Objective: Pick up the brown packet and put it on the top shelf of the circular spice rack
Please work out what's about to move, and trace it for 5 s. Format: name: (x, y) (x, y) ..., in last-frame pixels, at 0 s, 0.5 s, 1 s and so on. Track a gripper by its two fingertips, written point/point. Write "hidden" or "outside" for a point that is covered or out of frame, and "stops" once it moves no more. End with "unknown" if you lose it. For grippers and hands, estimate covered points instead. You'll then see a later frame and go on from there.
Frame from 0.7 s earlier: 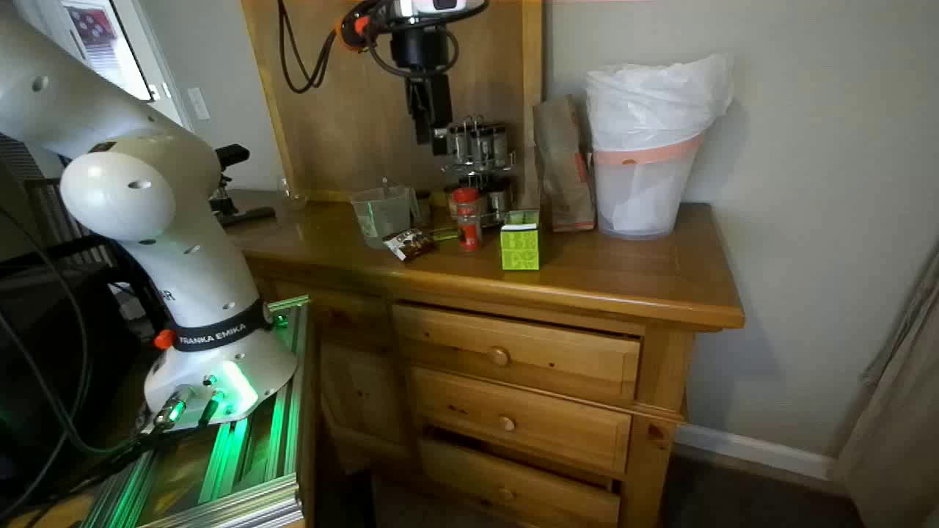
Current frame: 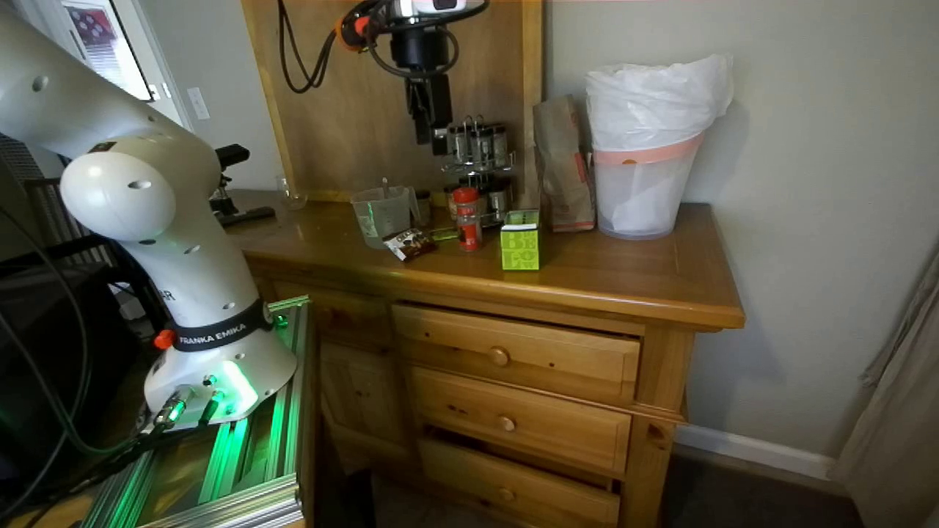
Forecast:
gripper: (441, 154)/(426, 145) (439, 160)/(421, 151) (422, 198)/(399, 186) (421, 203)/(396, 191) (418, 209)/(395, 197) (416, 219)/(394, 208) (422, 229)/(399, 217) (431, 244)/(410, 231) (424, 249)/(403, 236) (422, 249)/(401, 236) (417, 255)/(405, 246)

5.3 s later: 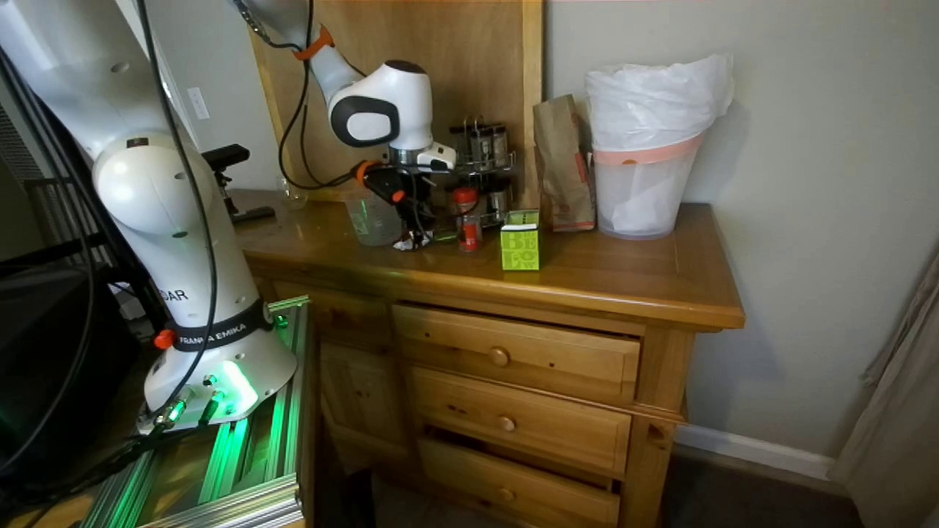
brown snack packet: (414, 238) (406, 195) (399, 152) (384, 137) (398, 122) (412, 120) (428, 132) (442, 133) (452, 132) (450, 143) (454, 145)
gripper: (418, 242)/(413, 238) (429, 206)/(423, 204) (411, 151)/(403, 152) (384, 146)/(377, 148) (393, 116)/(386, 121) (432, 109)/(427, 115) (442, 129)/(437, 135) (438, 130)/(433, 136) (452, 127)/(448, 134) (449, 137)/(444, 144) (453, 139)/(449, 146)

